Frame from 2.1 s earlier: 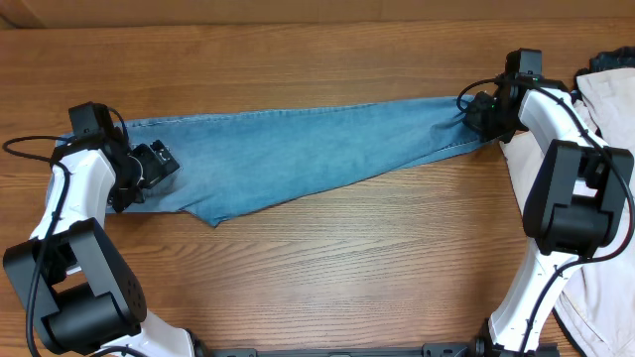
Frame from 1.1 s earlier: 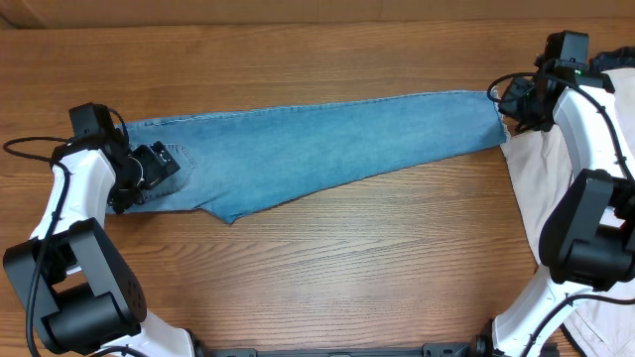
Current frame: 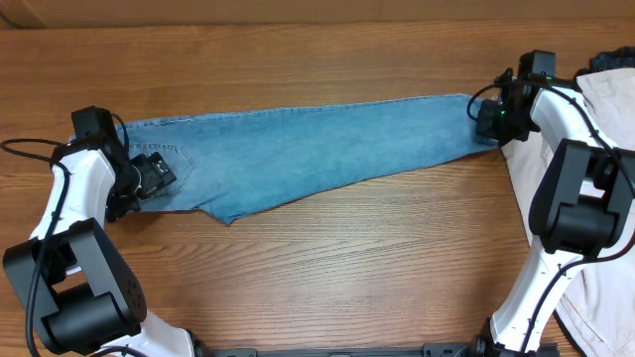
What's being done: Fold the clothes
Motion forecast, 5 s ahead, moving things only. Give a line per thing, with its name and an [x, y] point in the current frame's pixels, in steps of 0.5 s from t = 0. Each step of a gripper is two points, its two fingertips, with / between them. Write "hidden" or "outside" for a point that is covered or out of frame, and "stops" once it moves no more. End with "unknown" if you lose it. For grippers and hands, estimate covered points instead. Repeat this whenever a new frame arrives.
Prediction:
blue denim jeans: [279, 156] [270, 158] [261, 161] [245, 161] [229, 162] [229, 162] [229, 162] [229, 162] [229, 162] [228, 162] [179, 165]
robot's left gripper: [126, 209]/[166, 182] [102, 222]/[142, 193] [109, 219]/[148, 189] [114, 218]/[151, 187] [114, 217]/[152, 187] [115, 217]/[152, 187] [93, 190]/[133, 160] [56, 184]/[88, 157] [81, 186]/[112, 160] [98, 169]/[110, 158] [91, 174]/[92, 173]
robot's right gripper: [481, 133]/[482, 134] [515, 109]/[516, 109] [422, 116]/[422, 116] [271, 145]/[271, 145] [253, 143]/[253, 143] [238, 148]/[256, 139] [332, 136]/[354, 132] [352, 137]/[374, 136] [354, 140]/[375, 138] [354, 141]/[375, 139] [360, 139]/[379, 138]

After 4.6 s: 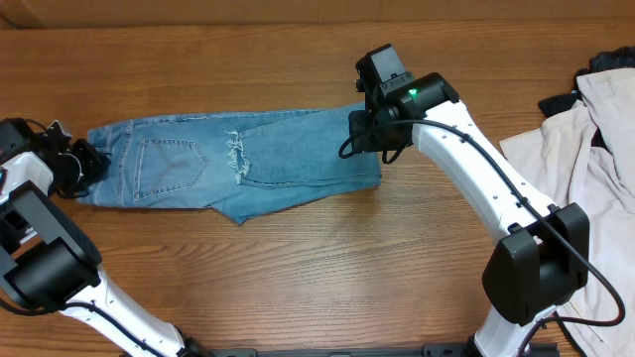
blue denim jeans: [228, 162] [166, 166] [151, 162] [187, 153] [215, 148] [224, 148] [227, 146] [230, 145] [231, 145] [235, 154] [241, 169]
robot's left gripper: [106, 165]/[109, 162] [65, 173]/[66, 172] [18, 123]/[19, 122] [163, 87]/[165, 86] [215, 99]/[217, 99] [229, 100]/[230, 100] [255, 95]/[295, 88] [175, 109]/[218, 95] [169, 81]/[205, 76] [186, 145]/[208, 142] [183, 180]/[206, 176]
robot's right gripper: [354, 142]/[376, 140] [364, 137]/[383, 136] [369, 137]/[388, 136] [369, 138]/[388, 138] [368, 139]/[387, 139] [368, 141]/[386, 140] [368, 143]/[387, 142] [318, 155]/[334, 150] [271, 164]/[285, 158] [287, 169]/[302, 164] [337, 146]/[355, 144]

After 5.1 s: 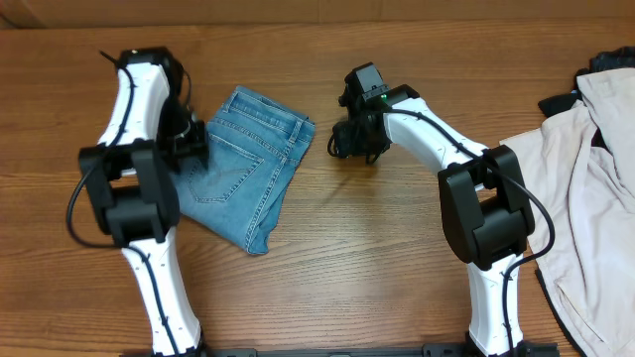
blue denim jeans: [241, 169] [241, 169] [241, 169] [171, 165] [101, 162] [87, 164] [87, 167] [83, 167] [73, 167] [65, 167] [65, 167]
robot's left gripper: [180, 168]/[206, 162] [175, 109]/[219, 105] [210, 140]/[234, 138] [158, 153]/[159, 153] [45, 161]/[52, 156] [29, 115]/[70, 88] [166, 141]/[213, 133] [159, 189]/[204, 180] [119, 213]/[162, 193] [149, 151]/[197, 143] [181, 188]/[231, 180]
robot's right gripper: [338, 151]/[359, 148] [341, 160]/[363, 157] [343, 163]/[365, 161] [344, 165]/[366, 163] [346, 167]/[366, 165] [346, 170]/[368, 167] [350, 177]/[372, 175] [351, 179]/[373, 177] [351, 180]/[373, 177] [364, 155]/[388, 156] [396, 133]/[441, 141]

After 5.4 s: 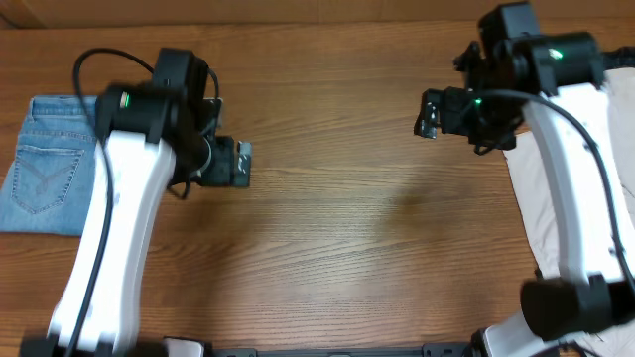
robot's left gripper: [188, 178]/[244, 177] [141, 213]/[210, 219] [112, 236]/[185, 235] [112, 236]/[185, 235] [112, 237]/[185, 235] [112, 237]/[185, 236] [112, 237]/[184, 235] [112, 237]/[184, 235] [112, 237]/[184, 235] [103, 241]/[176, 235] [147, 228]/[205, 221]
robot's right gripper: [417, 132]/[469, 139] [441, 179]/[495, 179] [458, 199]/[514, 202] [458, 199]/[514, 202] [462, 221]/[519, 218] [451, 213]/[506, 203] [444, 203]/[500, 192] stops

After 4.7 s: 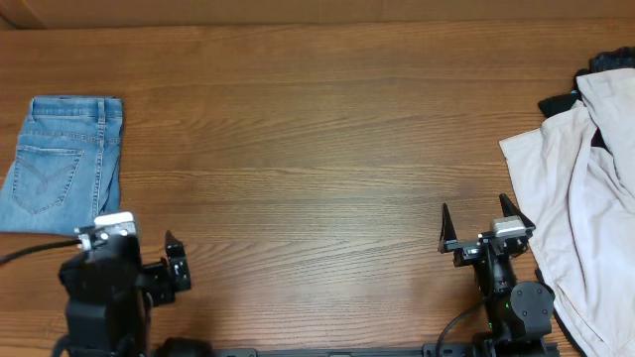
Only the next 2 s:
robot's left gripper: [98, 249]/[168, 236] [163, 214]/[217, 210] [168, 210]/[221, 208] stops

